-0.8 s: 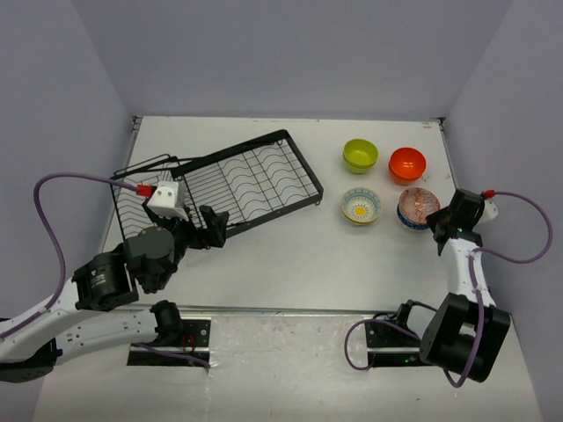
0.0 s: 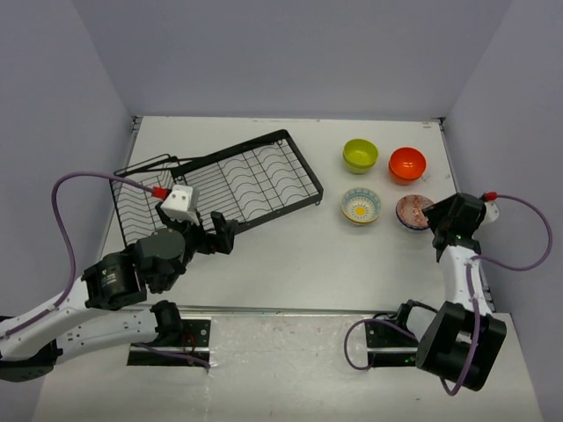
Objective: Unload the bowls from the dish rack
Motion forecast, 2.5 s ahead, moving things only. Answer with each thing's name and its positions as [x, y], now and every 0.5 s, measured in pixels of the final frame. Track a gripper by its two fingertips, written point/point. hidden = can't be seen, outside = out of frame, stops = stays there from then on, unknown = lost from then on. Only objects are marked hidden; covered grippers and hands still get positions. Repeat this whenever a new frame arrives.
robot's left gripper: [201, 213]/[236, 220] [203, 200]/[238, 197] [115, 193]/[151, 180] [112, 208]/[151, 197] [142, 212]/[179, 206] [140, 211]/[176, 203]
robot's right gripper: [429, 208]/[438, 224] [417, 190]/[439, 211] [414, 195]/[450, 202] [403, 229]/[440, 231] [398, 228]/[433, 228] [390, 225]/[424, 223]

